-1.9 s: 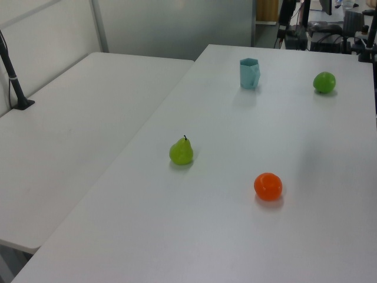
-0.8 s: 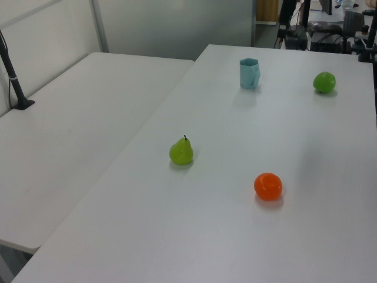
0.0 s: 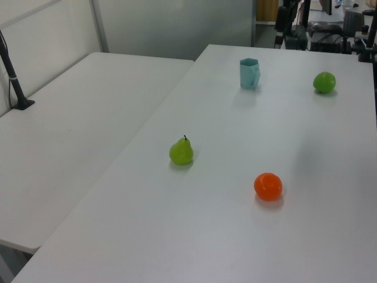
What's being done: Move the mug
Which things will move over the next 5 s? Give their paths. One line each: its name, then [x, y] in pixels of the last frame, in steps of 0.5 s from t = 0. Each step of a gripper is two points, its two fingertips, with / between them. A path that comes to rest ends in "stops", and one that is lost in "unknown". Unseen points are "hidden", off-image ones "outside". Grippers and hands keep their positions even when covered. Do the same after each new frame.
gripper: [285, 35]/[277, 44] [273, 39]/[260, 45] [271, 46]/[255, 49] [269, 57]/[253, 60] [269, 68]/[253, 71] [265, 74]/[249, 77] [260, 77]/[247, 80] [259, 80]/[248, 83] [257, 83]/[250, 85] stops

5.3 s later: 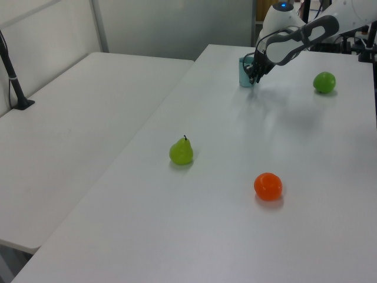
light blue mug: [248, 72] [243, 62] [235, 42] [248, 40] [273, 75] [283, 102] [284, 109] [282, 112] stops
gripper: [256, 82]/[251, 83] [250, 73]/[246, 74] [243, 51]/[239, 52] [265, 45]/[261, 47] [297, 81]/[296, 84] [301, 105]/[300, 109] [300, 115]/[299, 118] [297, 116]/[296, 120] [298, 120]/[297, 124] [305, 114]/[301, 127] [311, 61]/[307, 72]

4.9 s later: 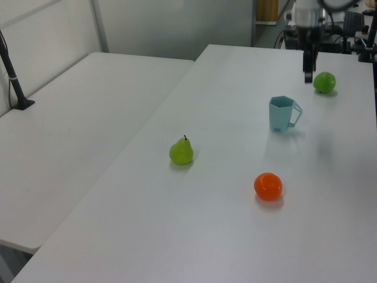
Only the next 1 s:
gripper: [311, 70]/[307, 82] [320, 25]/[310, 34] [293, 24]/[284, 32]

